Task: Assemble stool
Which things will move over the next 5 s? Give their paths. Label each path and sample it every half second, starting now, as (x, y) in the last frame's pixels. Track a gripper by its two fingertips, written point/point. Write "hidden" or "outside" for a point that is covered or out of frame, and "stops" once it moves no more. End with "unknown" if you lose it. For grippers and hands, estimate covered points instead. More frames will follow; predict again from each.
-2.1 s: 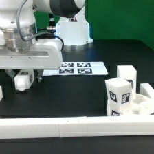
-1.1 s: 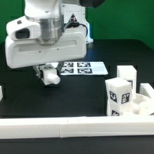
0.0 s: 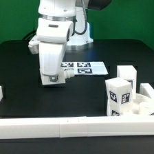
white stool leg: (56, 76) (47, 76) (41, 77) (41, 77) (41, 79) stops
gripper: (54, 80)/(55, 74) (49, 79)/(45, 74) (50, 79)/(40, 75) (46, 79)/(35, 76) (52, 80)/(34, 74) (54, 75)/(38, 65) (39, 70)/(40, 59) (32, 68)/(44, 59) (25, 70)/(49, 67) (27, 71)/(53, 71) (30, 71)/(55, 71)

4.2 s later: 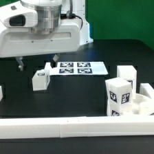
white stool leg: (41, 80) (41, 80) (41, 80) (41, 80) (41, 80) hidden hidden hidden (52, 55) (70, 44) (94, 36)
gripper: (26, 69)/(51, 67) (28, 71)/(54, 71) (34, 72)/(59, 72) (32, 74)/(57, 72) (28, 77)/(52, 75) (29, 78)/(53, 77) (35, 81)/(54, 81) (41, 70)/(53, 69) (42, 62)/(56, 61) (50, 49)/(66, 47) (80, 33)/(96, 32)

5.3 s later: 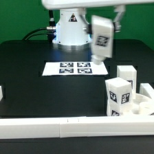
white stool leg: (102, 40) (120, 47) (138, 53) (149, 68) (150, 72) (145, 76) (146, 75) (146, 76) (146, 82) (146, 88) (146, 90)
gripper: (95, 33)/(113, 32) (110, 37)/(127, 35) (128, 47)/(146, 44) (141, 62)/outside (142, 65)/outside (136, 69)/outside (138, 68)/outside (137, 69)/outside (137, 76)/outside (138, 82)/outside (139, 84)/outside

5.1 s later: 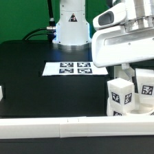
gripper: (139, 84)/outside (125, 75)/outside (129, 74)/outside (131, 70)/outside (136, 73)/outside (143, 86)/(146, 72) (144, 86)/(145, 78) (139, 84)/(149, 79) (139, 83)/outside (146, 81)/outside (147, 81)/outside

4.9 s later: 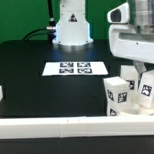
gripper: (147, 81)/outside (141, 70)/outside (142, 72)/outside (150, 72)/outside outside outside/(149, 67) outside/(137, 78) (150, 86)/(144, 82) (145, 84)/(145, 84) (148, 74)/(144, 68) outside/(149, 70)

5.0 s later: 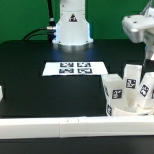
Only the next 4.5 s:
white stool leg: (148, 91) (146, 91) (146, 91) (146, 90) (147, 91) (146, 91) (145, 92) stops
round white stool seat with two legs: (128, 97) (126, 97) (125, 96) (125, 95) (125, 94) (127, 96) (130, 99) stops
gripper: outside/(149, 70) (153, 92)/(144, 77) (148, 88)/(148, 81) (140, 86)/(151, 82) (140, 85)/outside (140, 83)/outside (144, 84)/outside (144, 82)/outside (143, 70)/outside (138, 68)/outside

